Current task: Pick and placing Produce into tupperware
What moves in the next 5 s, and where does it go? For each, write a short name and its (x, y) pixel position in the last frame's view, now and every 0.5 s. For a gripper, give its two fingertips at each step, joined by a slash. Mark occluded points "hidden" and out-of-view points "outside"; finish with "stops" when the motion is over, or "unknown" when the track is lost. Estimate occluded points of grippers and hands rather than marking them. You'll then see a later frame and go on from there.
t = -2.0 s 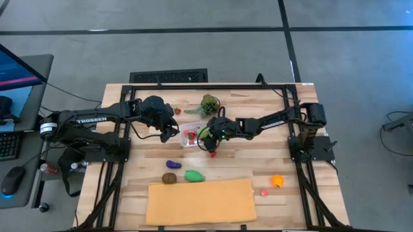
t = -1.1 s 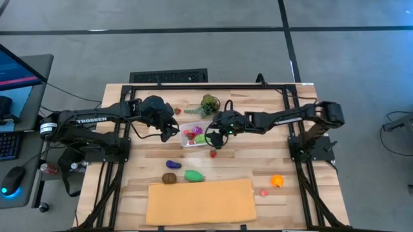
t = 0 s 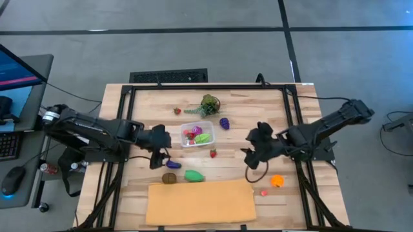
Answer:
robot's left gripper: (171, 148)/(171, 156) (172, 157)/(171, 166) (174, 160)/(173, 169) (177, 162)/(176, 170) (175, 162)/(176, 170) (173, 162)/(174, 170) (173, 156)/(173, 164) (172, 152)/(172, 160) stops
robot's right gripper: (241, 149)/(246, 140) (250, 153)/(256, 144) (253, 155)/(259, 146) stops

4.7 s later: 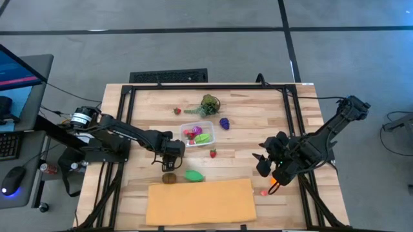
robot's left gripper: (173, 152)/(173, 157) (178, 153)/(178, 158) (186, 144)/(186, 149) (191, 130)/(191, 136) (191, 124)/(193, 129) (191, 124)/(192, 129) (192, 125)/(193, 130) (191, 124)/(192, 129) (191, 123)/(192, 128) (190, 122)/(192, 129) (190, 119)/(191, 127)

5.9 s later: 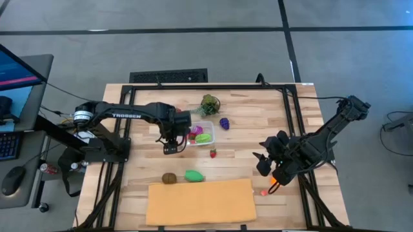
robot's left gripper: (174, 140)/(174, 148) (166, 147)/(166, 155) (166, 144)/(167, 153) (162, 143)/(165, 151) (163, 144)/(166, 151) (163, 142)/(166, 150) (164, 143)/(166, 150) (164, 142)/(167, 149) (164, 142)/(167, 149) (164, 140)/(167, 148) (164, 139)/(167, 146)
robot's right gripper: (253, 152)/(259, 144) (252, 144)/(260, 136) (241, 132)/(248, 126) (232, 128)/(239, 124) (228, 124)/(234, 119) (224, 122)/(230, 118) (222, 121)/(228, 117) (225, 118)/(232, 114) (223, 123)/(228, 118) (226, 113)/(232, 109) (227, 112)/(237, 106)

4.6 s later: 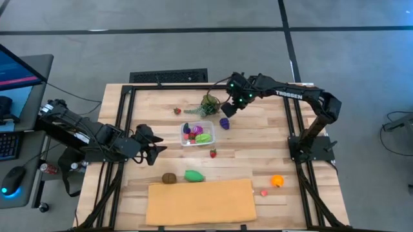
robot's right gripper: (227, 113)/(233, 109) (225, 112)/(236, 106) (222, 116)/(232, 109) (220, 123)/(231, 115) (222, 123)/(232, 115) (221, 122)/(231, 114) (220, 122)/(230, 114) (221, 124)/(232, 117) stops

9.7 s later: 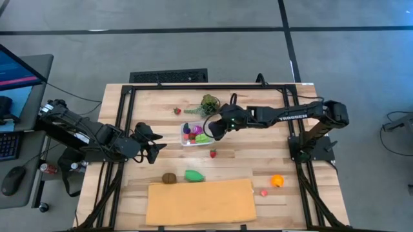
robot's left gripper: (163, 137)/(167, 144) (163, 136)/(167, 143) (163, 136)/(167, 143) (163, 135)/(167, 142) (163, 136)/(167, 143) (163, 135)/(167, 143) (163, 135)/(167, 143) (163, 135)/(167, 142) (155, 121)/(160, 129) (158, 109)/(162, 116) (167, 109)/(169, 117)
robot's right gripper: (210, 128)/(215, 123) (201, 130)/(205, 125) (201, 128)/(206, 122) (202, 126)/(207, 120) (201, 128)/(206, 122) (200, 130)/(206, 123) (201, 130)/(207, 123) (219, 140)/(225, 132) (235, 158)/(241, 149) (242, 168)/(249, 160) (243, 170)/(250, 163)

